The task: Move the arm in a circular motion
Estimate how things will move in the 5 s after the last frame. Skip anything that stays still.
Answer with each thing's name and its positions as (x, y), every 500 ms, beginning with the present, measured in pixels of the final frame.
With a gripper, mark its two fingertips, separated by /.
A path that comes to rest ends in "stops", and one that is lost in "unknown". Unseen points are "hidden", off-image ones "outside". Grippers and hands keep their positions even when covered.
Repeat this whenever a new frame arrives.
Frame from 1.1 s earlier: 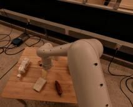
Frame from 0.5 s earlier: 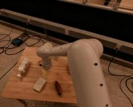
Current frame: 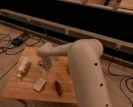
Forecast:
robot's right gripper: (45, 80)/(53, 70) (45, 80)/(53, 70) (45, 80)/(53, 70) (41, 79)/(48, 67) (49, 77)/(57, 66) (56, 69)/(65, 59) (50, 62)/(59, 53) (38, 63)/(45, 52) (25, 75)/(30, 61) (30, 87)/(36, 70) (49, 85)/(59, 72)

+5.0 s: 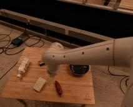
robot's right gripper: (49, 85)/(59, 72) (61, 74)/(71, 64) (57, 63)/(67, 55) (43, 61)/(51, 51) (26, 70)/(31, 57) (23, 86)/(26, 68) (44, 92)/(51, 75) (66, 82)/(76, 70) (62, 68)/(71, 58) (46, 64)/(53, 53) (40, 67)/(45, 55)

